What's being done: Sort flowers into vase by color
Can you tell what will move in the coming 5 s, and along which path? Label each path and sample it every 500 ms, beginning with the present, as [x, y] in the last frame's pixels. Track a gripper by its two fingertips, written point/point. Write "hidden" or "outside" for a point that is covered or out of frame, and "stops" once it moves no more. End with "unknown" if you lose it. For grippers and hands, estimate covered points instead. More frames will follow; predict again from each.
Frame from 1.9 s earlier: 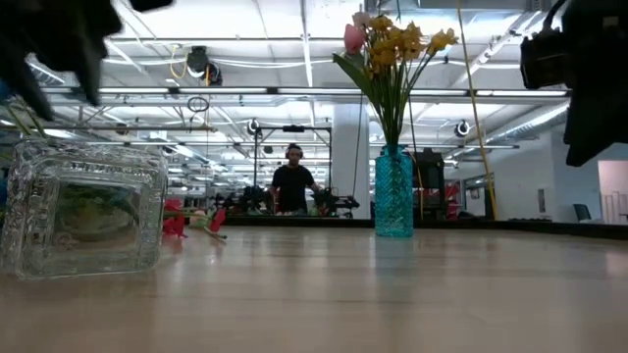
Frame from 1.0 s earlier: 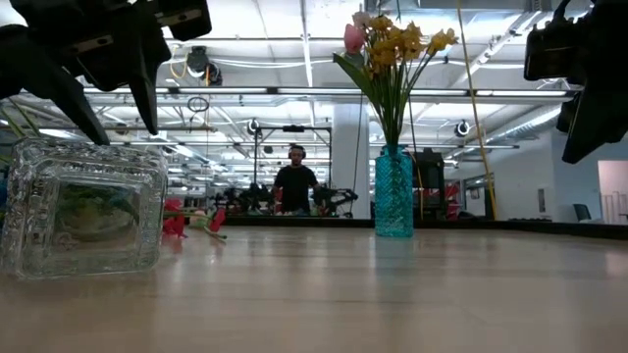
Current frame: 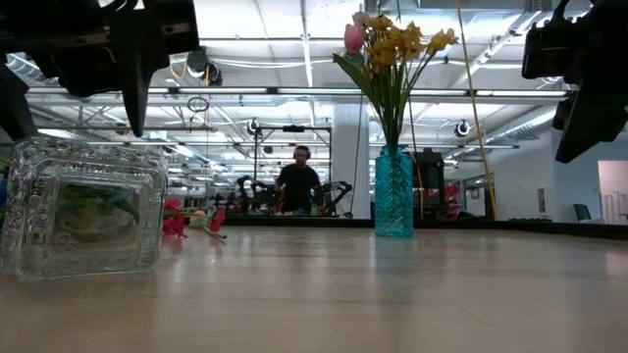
clear cut-glass vase: [85, 207] [84, 207] [84, 207] [110, 200] [125, 196] [149, 146] [181, 127] [212, 108] [233, 99] [235, 106] [238, 95]
bunch of red and blue flowers: [88, 196] [88, 196] [88, 196] [96, 194] [98, 193] [103, 175] [128, 160] [152, 145] [179, 121] [232, 83] [271, 35]
robot's left gripper: [40, 158]/[141, 136] [28, 217]/[134, 202] [59, 232]/[144, 218] [78, 238]/[148, 225] [121, 205]/[180, 190] [123, 162]/[180, 151] [138, 157]/[191, 144] [210, 101]/[251, 81] [218, 98]/[254, 79] [238, 79]/[264, 70] [245, 63]/[268, 61]
robot's right gripper: [570, 145]/[562, 162] [565, 145]/[559, 161] [560, 145]/[555, 161] [559, 145]/[553, 160] [559, 145]/[553, 160] [536, 122]/[533, 143] [504, 116]/[502, 140] [498, 126]/[497, 147] [497, 127]/[495, 148] [474, 129]/[479, 150] [456, 135]/[468, 155]

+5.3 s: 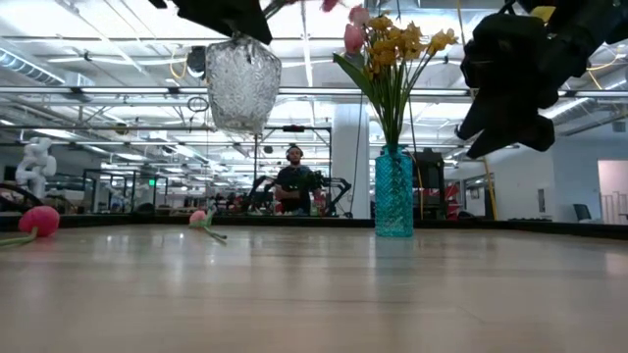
clear cut-glass vase: [243, 80] [241, 76] [218, 91] [232, 109] [275, 121] [310, 153] [322, 160] [318, 157] [311, 154] [300, 151] [297, 148]
bunch of red and blue flowers: [275, 3] [283, 2] [278, 3] [296, 6] [331, 9] [362, 16] [377, 14] [379, 10] [391, 11] [415, 15] [420, 17]
robot's left gripper: [249, 38]/[270, 41] [247, 31]/[270, 29] [226, 35]/[244, 31] [238, 83]/[251, 74] [306, 51]/[310, 46] [338, 77]/[355, 66] [335, 70]/[355, 54] [331, 68]/[346, 57] [330, 58]/[345, 44] [331, 54]/[346, 37] [330, 51]/[346, 37]
robot's right gripper: [460, 140]/[469, 157] [474, 150]/[480, 166] [473, 150]/[480, 166] [471, 149]/[482, 166] [488, 148]/[492, 166] [488, 148]/[495, 168] [548, 182]/[557, 195] [544, 179]/[553, 193] [540, 177]/[551, 192] [610, 196]/[611, 196] [560, 119]/[560, 119]

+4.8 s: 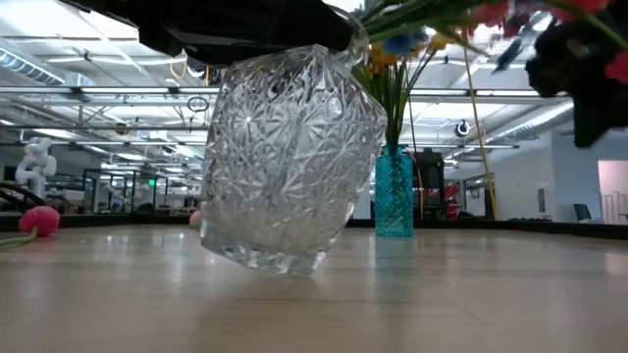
clear cut-glass vase: [292, 150] [303, 146] [302, 150] [301, 151] [302, 147] [307, 147] [312, 147] [317, 147] [336, 136] [346, 127] [362, 130]
bunch of red and blue flowers: [432, 18] [402, 16] [397, 18] [392, 18] [388, 18] [386, 16] [384, 15] [383, 14] [383, 8] [395, 5] [404, 5]
robot's left gripper: [331, 51]/[347, 33] [331, 48]/[348, 33] [330, 52]/[346, 38] [329, 53]/[346, 39] [325, 54]/[343, 42] [325, 52]/[344, 39] [325, 51]/[344, 38] [342, 63]/[363, 51] [347, 54]/[369, 43] [355, 40]/[378, 22] [364, 42]/[386, 25]
robot's right gripper: [586, 151]/[586, 151] [570, 149]/[570, 149] [557, 86]/[557, 86] outside outside outside [449, 46]/[460, 91] [353, 61]/[378, 114] [378, 11]/[398, 70] [344, 29]/[368, 76] [323, 42]/[332, 60]

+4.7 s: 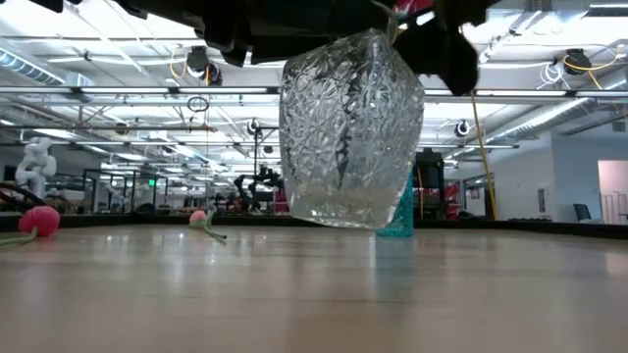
clear cut-glass vase: [350, 124] [370, 135] [389, 146] [408, 158] [405, 170] [408, 171] [410, 171] [413, 171] [416, 169] stops
bunch of red and blue flowers: [400, 4] [406, 5] [411, 7] [417, 8] [416, 15] [414, 15] [409, 15] [402, 15] [390, 20] [373, 29] [373, 29]
robot's left gripper: [360, 38]/[382, 19] [365, 47]/[387, 32] [396, 58]/[420, 41] [410, 77]/[432, 72] [407, 94]/[429, 89] [403, 93]/[435, 90] [346, 41]/[361, 24] [274, 57]/[273, 30] [265, 53]/[259, 19] stops
robot's right gripper: [325, 26]/[349, 71] [327, 46]/[328, 48] outside [365, 2]/[365, 2] outside/[365, 0] outside outside [356, 56]/[356, 57] [353, 64]/[357, 69] [341, 29]/[351, 46] [367, 27]/[373, 44]

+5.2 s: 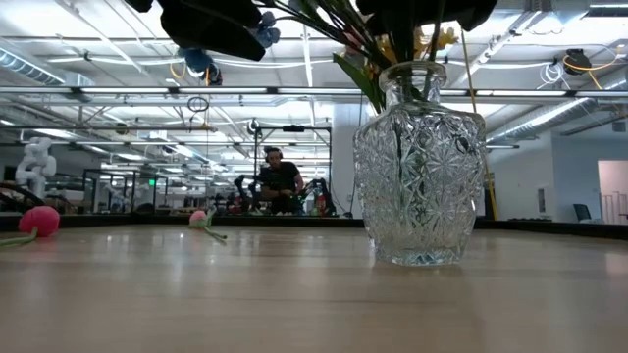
clear cut-glass vase: [419, 168] [420, 168] [452, 162] [504, 154] [521, 152] [523, 152] [523, 152] [523, 152] [523, 152] [513, 153] [503, 154]
bunch of red and blue flowers: [373, 29] [373, 29] [412, 22] [458, 11] [467, 14] [471, 16] [471, 16] [471, 16] [471, 16] [468, 15] [464, 14]
robot's left gripper: [264, 54]/[259, 20] [261, 58]/[254, 28] [261, 59]/[254, 29] [259, 62]/[251, 34] [259, 63]/[251, 35] [291, 5]/outside outside outside [453, 75]/outside [456, 94]/[557, 32] [464, 90]/[522, 58]
robot's right gripper: [362, 11]/[369, 30] [406, 11]/[408, 36] outside/[425, 28] outside/[471, 21] outside/[456, 5] outside/[466, 12] outside/[477, 24] outside/[481, 31] outside/[479, 30] stops

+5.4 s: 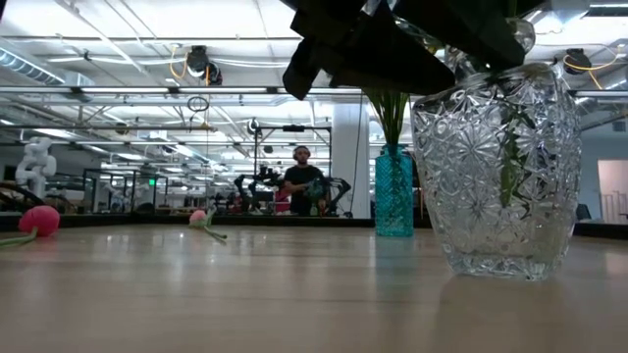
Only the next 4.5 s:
clear cut-glass vase: [496, 155] [491, 157] [487, 160] [478, 162] [456, 165] [455, 165] [467, 165] [468, 165] [485, 161] [498, 161]
bunch of red and blue flowers: [461, 14] [459, 14] [456, 14] [446, 18] [432, 22] [432, 22] [444, 22] [450, 22] [483, 15] [502, 14]
robot's left gripper: [461, 94]/[511, 68] [453, 102]/[502, 79] [451, 104]/[499, 81] [444, 106]/[491, 87] [428, 110]/[471, 96] [424, 107]/[466, 93] [438, 105]/[484, 85] [430, 110]/[491, 86] stops
robot's right gripper: outside/[478, 31] [562, 33]/[517, 62] outside/[554, 20] outside outside outside outside outside outside outside

